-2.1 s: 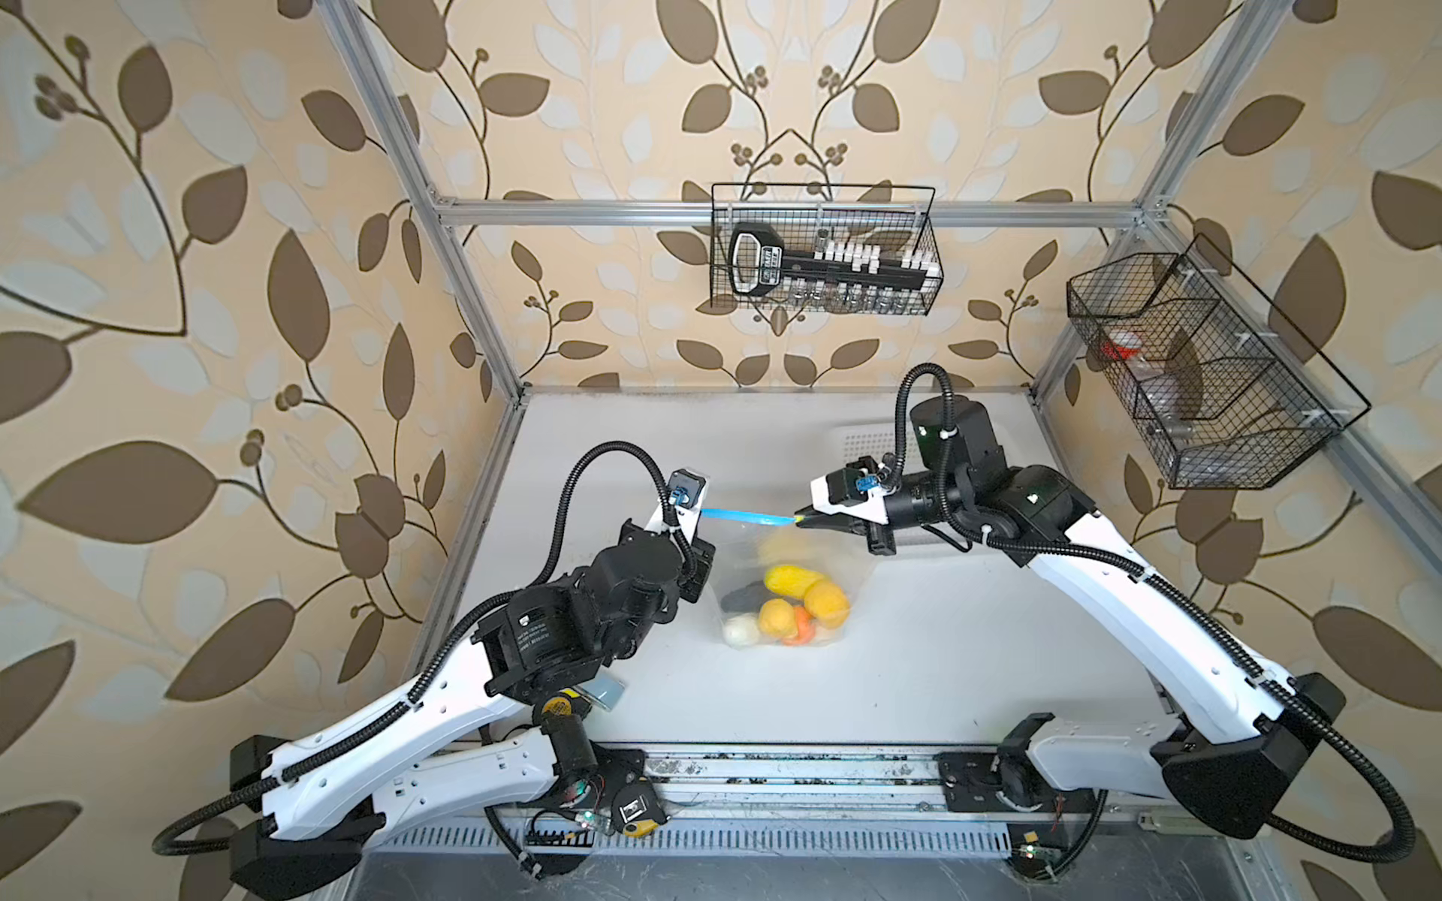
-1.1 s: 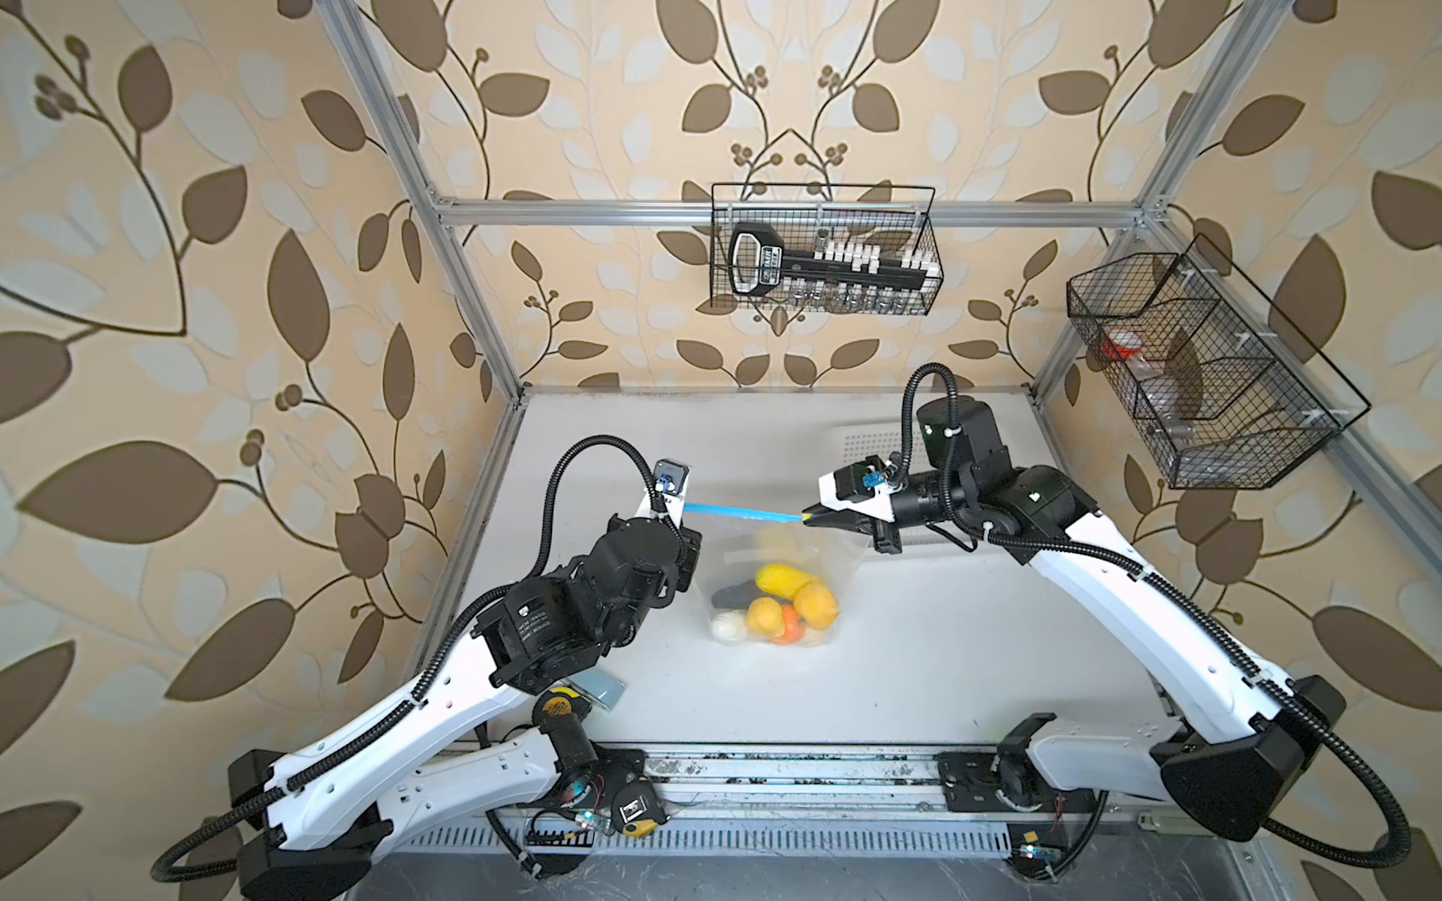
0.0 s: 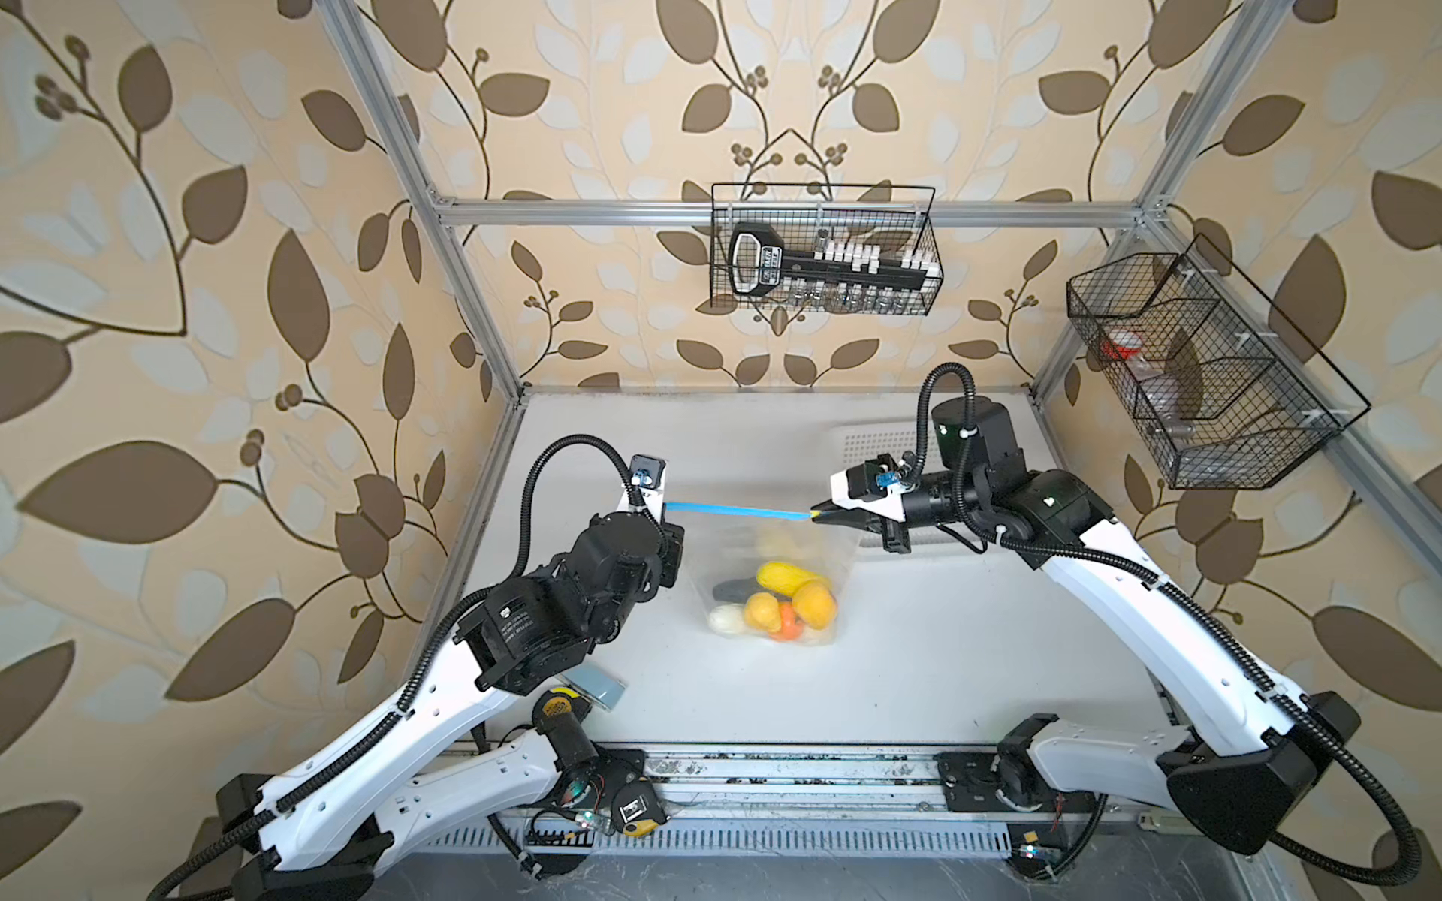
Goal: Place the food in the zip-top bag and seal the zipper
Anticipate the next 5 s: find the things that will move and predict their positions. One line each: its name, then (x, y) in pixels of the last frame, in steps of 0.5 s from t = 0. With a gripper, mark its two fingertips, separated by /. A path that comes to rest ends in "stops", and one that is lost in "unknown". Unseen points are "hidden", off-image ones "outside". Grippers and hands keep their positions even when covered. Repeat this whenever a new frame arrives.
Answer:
clear zip-top bag of food with blue zipper: (764, 574) (756, 575) (747, 576) (744, 577) (742, 578) (739, 579) (736, 599) (734, 618) (729, 621) (725, 614) (728, 589)
robot's left gripper: (659, 507)/(661, 508) (651, 506)/(653, 507) (638, 507)/(640, 507) (632, 507)/(634, 508) (631, 507)/(633, 508) (640, 510)/(642, 510) (636, 518)/(638, 519) (632, 540)/(634, 540) (631, 552)/(633, 553) (623, 553)/(625, 553) (630, 493)/(632, 493)
robot's right gripper: (815, 518)/(814, 512) (818, 521)/(818, 515) (822, 521)/(821, 516) (825, 523)/(825, 517) (827, 523)/(827, 517) (824, 531)/(823, 524) (832, 557)/(831, 550) (837, 590)/(836, 583) (842, 593)/(841, 587) (822, 550)/(822, 544) (802, 505)/(802, 499)

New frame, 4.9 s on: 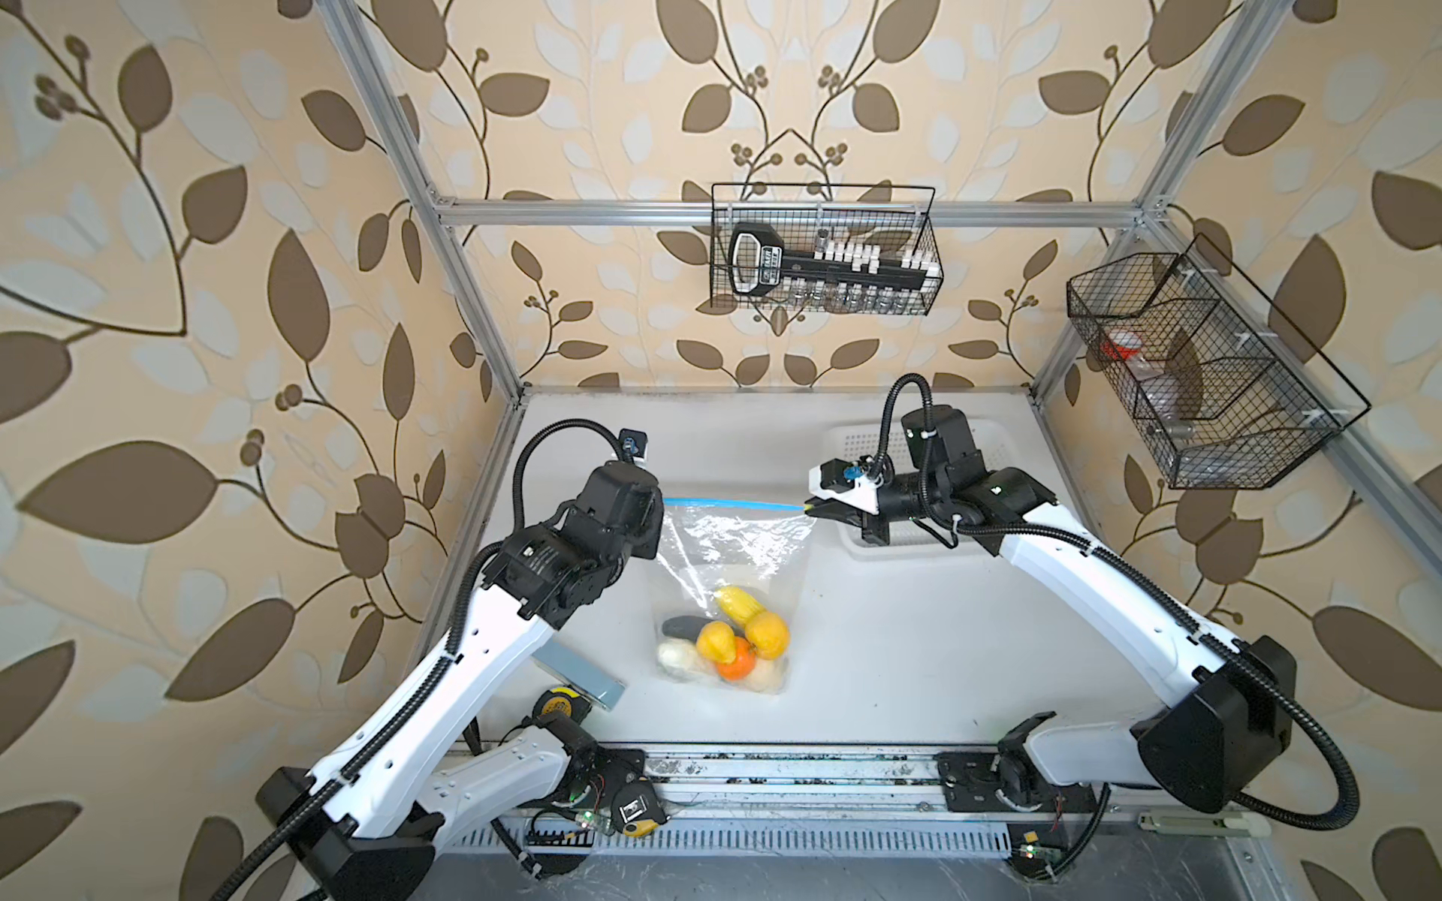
clear zip-top bag of food with blue zipper: (730, 592) (721, 574) (718, 553) (714, 543) stops
white perforated plastic basket: (931, 484) (931, 484) (931, 484) (931, 484) (931, 484) (930, 483) (928, 476) (926, 469) (928, 446) stops
robot's left gripper: (630, 504)/(633, 504) (640, 472)/(642, 472) (648, 451)/(649, 450) (651, 464)/(656, 463) (633, 445)/(678, 437) (614, 466)/(667, 452) (614, 505)/(667, 488) (614, 510)/(667, 493) (613, 514)/(666, 497) (591, 509)/(647, 492) (561, 531)/(618, 516)
robot's right gripper: (807, 512)/(807, 506) (786, 488)/(787, 482) (774, 461)/(775, 457) (771, 453)/(775, 440) (769, 443)/(776, 422) (853, 505)/(874, 488) (921, 567)/(956, 575) (914, 536)/(947, 545) (932, 490)/(962, 503) (942, 472)/(973, 485) (944, 507)/(989, 508)

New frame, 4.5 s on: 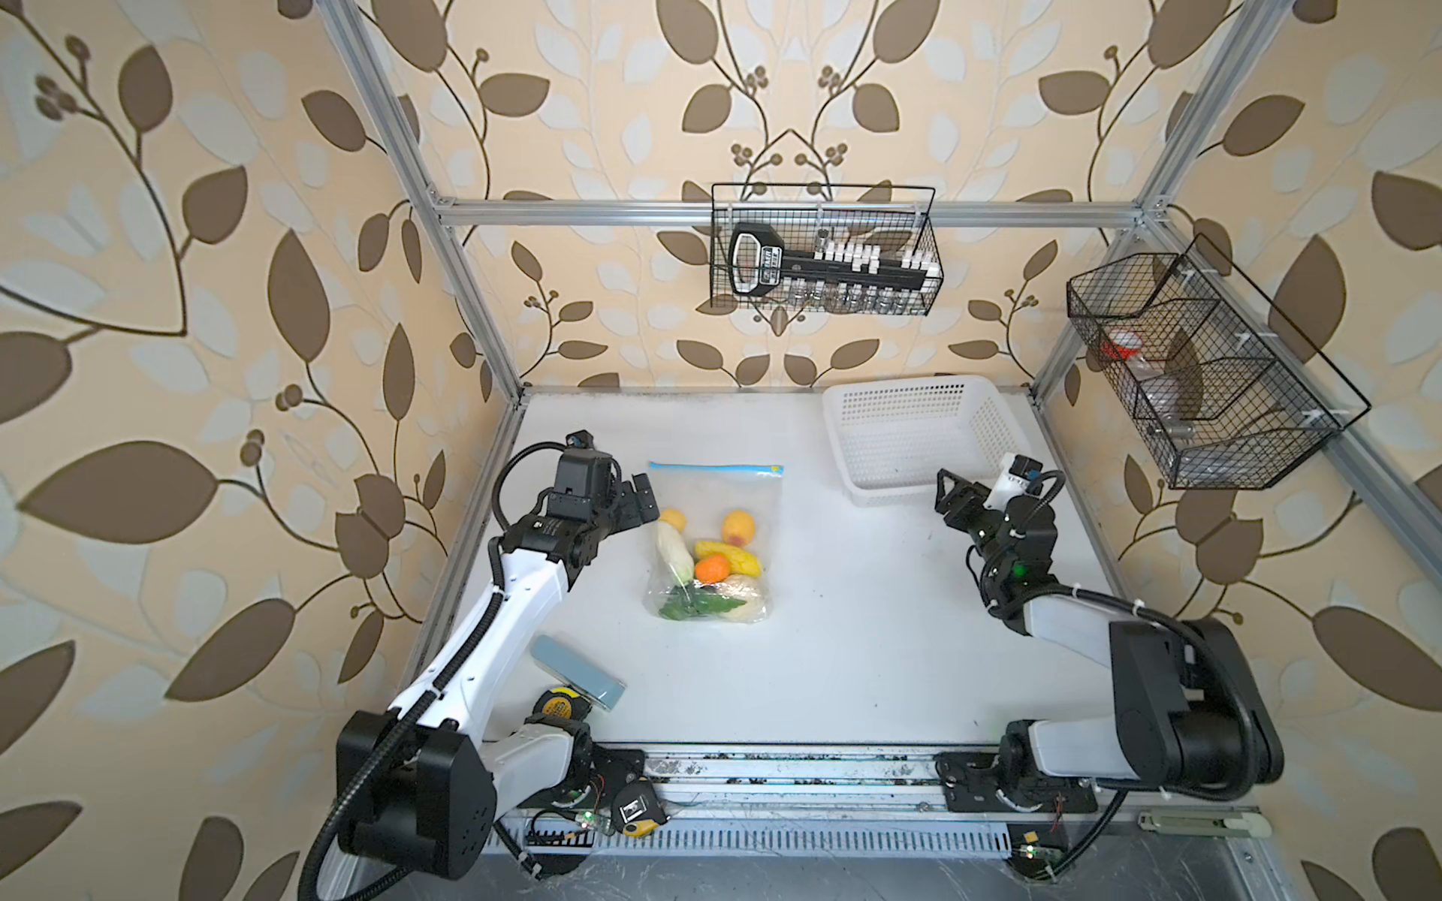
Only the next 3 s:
robot's left gripper: (591, 509)/(647, 492) (561, 531)/(618, 516) (555, 533)/(609, 524) (564, 537)/(618, 528) stops
robot's right gripper: (942, 472)/(973, 485) (944, 507)/(989, 508) (945, 523)/(991, 523) (952, 529)/(998, 531) (950, 516)/(1000, 518) (938, 520)/(995, 520) (935, 521)/(990, 520)

